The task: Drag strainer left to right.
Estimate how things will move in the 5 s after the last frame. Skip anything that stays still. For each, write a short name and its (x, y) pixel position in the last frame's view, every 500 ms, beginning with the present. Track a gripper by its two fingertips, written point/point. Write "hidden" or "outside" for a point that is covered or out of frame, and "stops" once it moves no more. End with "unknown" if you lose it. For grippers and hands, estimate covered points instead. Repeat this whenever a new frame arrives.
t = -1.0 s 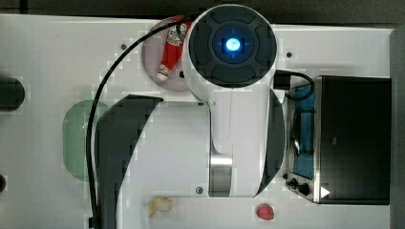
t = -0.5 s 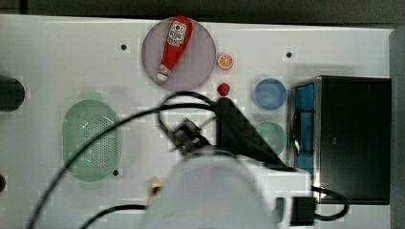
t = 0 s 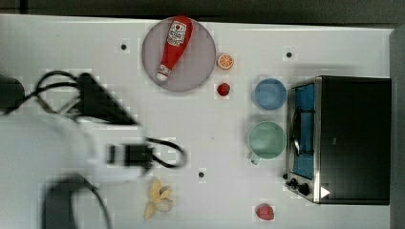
green oval strainer: (91, 140) (91, 140) (91, 140) (91, 140) (91, 140) (107, 139) (126, 137) (146, 135) (170, 134) (194, 132) (213, 132)
gripper: (138, 152)/(106, 118) (100, 162)/(84, 134) (87, 153)/(82, 123) (99, 143)/(98, 116) (114, 154)/(112, 128) (125, 148)/(126, 123) (139, 149)/(141, 123) (165, 149)/(167, 124) (195, 146)/(197, 121) (207, 144)/(210, 120) (230, 145)/(231, 120)

